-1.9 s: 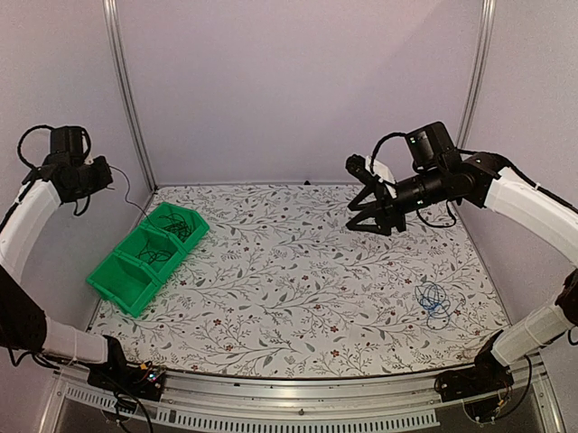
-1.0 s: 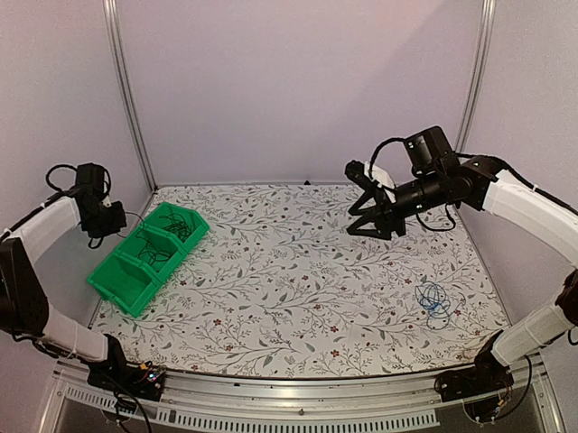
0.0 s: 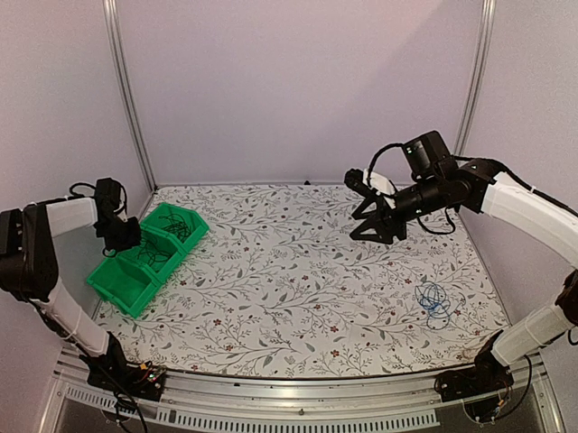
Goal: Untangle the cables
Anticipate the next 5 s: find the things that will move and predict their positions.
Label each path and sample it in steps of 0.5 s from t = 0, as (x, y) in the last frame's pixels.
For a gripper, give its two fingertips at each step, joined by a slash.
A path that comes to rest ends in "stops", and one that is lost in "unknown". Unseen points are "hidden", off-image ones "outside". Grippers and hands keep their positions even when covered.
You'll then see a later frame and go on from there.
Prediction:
blue cable: (434, 304) (434, 304) (434, 304) (434, 304) (434, 304) (434, 304) (434, 304) (434, 304) (434, 304) (434, 303) (435, 290)
robot's left gripper: (130, 246)/(139, 243) (113, 240)/(123, 240) (120, 233)/(129, 234) (127, 234)/(137, 234) (134, 247)/(139, 247) (140, 246)/(141, 246) (137, 238)/(144, 239) (149, 181)/(161, 182) (197, 163)/(213, 163) (220, 160)/(235, 162) (223, 162)/(239, 164)
robot's right gripper: (352, 236)/(355, 217) (351, 237)/(353, 217) (352, 241)/(354, 223) (366, 226)/(370, 212) (366, 229)/(370, 215) (367, 232)/(370, 218) (372, 233)/(376, 220) (426, 254)/(433, 247) (457, 293)/(467, 286) (465, 306)/(470, 289) (459, 307)/(459, 305)

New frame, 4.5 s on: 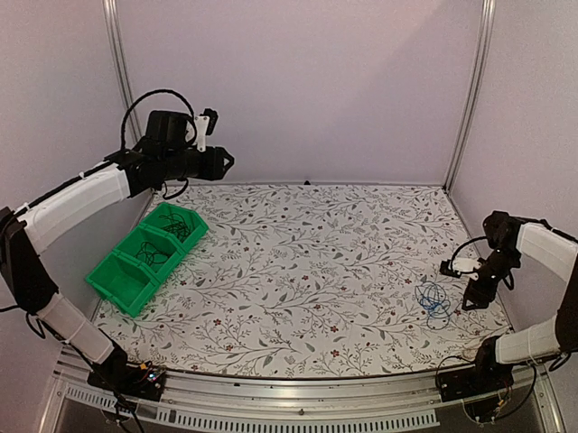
blue cable: (434, 304) (435, 291) (399, 259) (355, 245) (347, 201) (360, 155) (386, 150) (377, 164) (365, 164) (360, 158) (358, 152)
blue cable: (433, 302) (433, 292) (395, 266) (350, 258) (340, 265) (329, 249) (364, 259) (376, 272) (364, 272) (352, 268) (348, 268)
robot's left gripper: (218, 160)/(233, 162) (223, 162)/(238, 164) (283, 182)/(299, 195) (351, 183)/(367, 206) (356, 231)/(362, 238) (342, 239)/(343, 240) (316, 266)/(319, 267) (335, 226)/(349, 239) (357, 243)/(369, 258) (347, 249)/(360, 256) (347, 246)/(350, 247)
robot's right gripper: (465, 308)/(470, 290) (460, 310)/(460, 302) (433, 223)/(433, 223) (374, 197)/(374, 197) (362, 145)/(362, 145) (405, 48)/(405, 48) (426, 12)/(427, 11) (401, 59)/(401, 59) (391, 62)/(391, 62) (383, 59)/(383, 59) (373, 50)/(374, 50)

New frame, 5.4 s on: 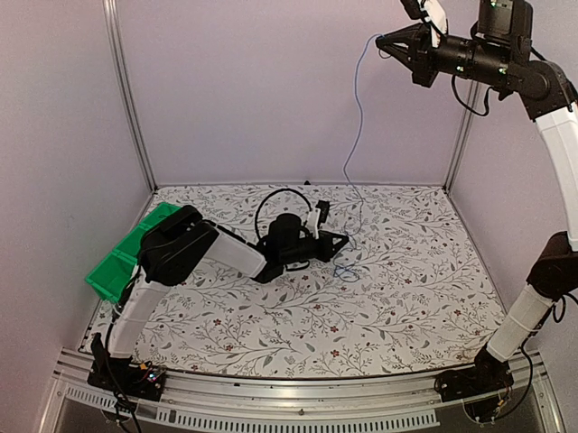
blue cable: (356, 146) (357, 138) (364, 123) (384, 93) (381, 111) (339, 208) (333, 196) (329, 192) (299, 189) (236, 193) (155, 236)
blue cable: (344, 268) (342, 271) (329, 282) (316, 291) (310, 293) stops
robot's left gripper: (346, 238)/(347, 238) (338, 256)/(347, 260) (338, 267)/(339, 267) (310, 283)/(311, 283) (298, 261)/(311, 266) (286, 222)/(302, 229) (313, 193)/(335, 206) (334, 204)/(343, 210) (319, 205)/(320, 205) (222, 163)/(223, 163) (142, 200)/(143, 199)
robot's right gripper: (377, 43)/(377, 42) (382, 31)/(382, 31) (392, 7)/(392, 7) outside (394, 24)/(394, 24) (359, 116)/(359, 116) (348, 125)/(348, 125) (347, 119)/(347, 119) (371, 159)/(372, 159) (332, 231)/(335, 222) (327, 227)/(330, 219)

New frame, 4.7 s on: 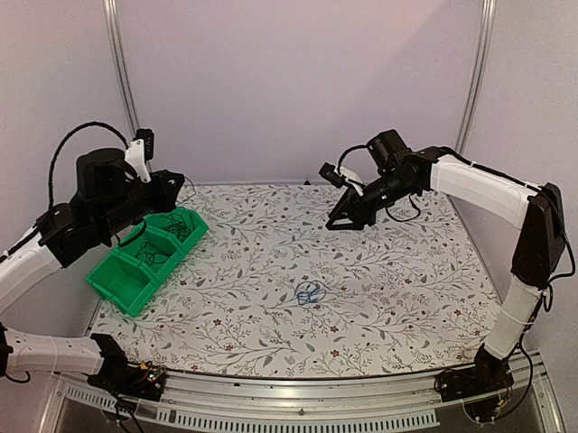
blue cable: (185, 200) (129, 267) (118, 287) (109, 277) (109, 279) (119, 286) (122, 289) stops
robot's left gripper: (181, 178)/(182, 178) (120, 222)/(121, 221) (105, 246)/(106, 245) (96, 218)/(97, 217) (93, 216)/(94, 215) (104, 237)/(104, 236) (114, 249)/(115, 248) (111, 266)/(119, 260) (98, 237)/(112, 224) (191, 204)/(206, 201) (227, 237)/(243, 234)
robot's right gripper: (328, 227)/(331, 218) (327, 229)/(330, 221) (332, 229)/(335, 221) (332, 231)/(335, 222) (332, 232)/(335, 223) (335, 238)/(337, 229) (335, 240)/(337, 230) (333, 241)/(336, 231) (331, 244)/(334, 234) (325, 264)/(327, 256) (323, 287)/(325, 276)

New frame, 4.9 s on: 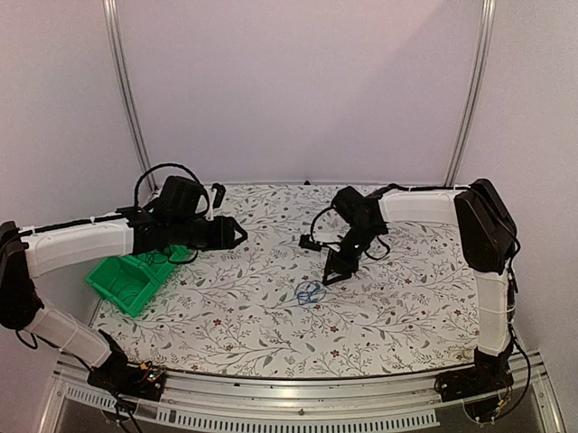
blue cable: (310, 292) (308, 291) (305, 287) (295, 241) (311, 228) (344, 221) (402, 233) (414, 226) (366, 249) (352, 270) (364, 274)
robot's left gripper: (230, 238)/(246, 236) (219, 234)/(236, 228) (255, 247)/(271, 245) (294, 260)/(307, 259) (317, 266)/(318, 266) (317, 258)/(317, 258) (304, 270)/(305, 270) (309, 260)/(314, 259) (319, 244)/(328, 242) (298, 279)/(308, 279) (324, 280)/(335, 283)
robot's right gripper: (324, 284)/(326, 274) (316, 284)/(316, 278) (312, 251)/(312, 251) (311, 213)/(311, 213) (310, 163)/(310, 163) (360, 101)/(361, 100) (426, 184)/(426, 184) (423, 188)/(423, 188) (387, 159)/(387, 159) (381, 214)/(381, 213) (382, 212)/(382, 211)

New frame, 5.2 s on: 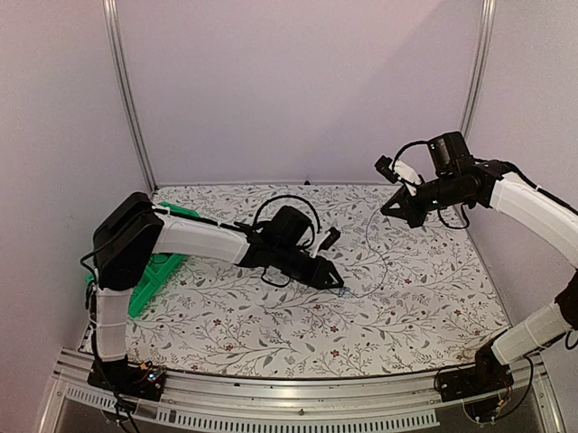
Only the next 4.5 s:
blue cable: (365, 274) (366, 274) (362, 268) (353, 262) (354, 257) (364, 251) (372, 244) (294, 225) (187, 209) (124, 187)
robot's left gripper: (332, 282)/(342, 285) (337, 292)/(346, 294) (335, 293)/(336, 293) (297, 298)/(298, 298) (279, 314)/(280, 314) (268, 320)/(269, 320) (262, 311)/(262, 311) (202, 200)/(203, 200) (109, 134)/(110, 133) (67, 94)/(68, 93)
robot's right gripper: (382, 211)/(382, 211) (382, 211)/(382, 211) (385, 209)/(385, 209) (413, 189)/(413, 189) (434, 179)/(434, 179) (465, 163)/(465, 163) (469, 156)/(469, 156) (368, 217)/(368, 217) (274, 225)/(274, 225) (255, 264)/(257, 251)

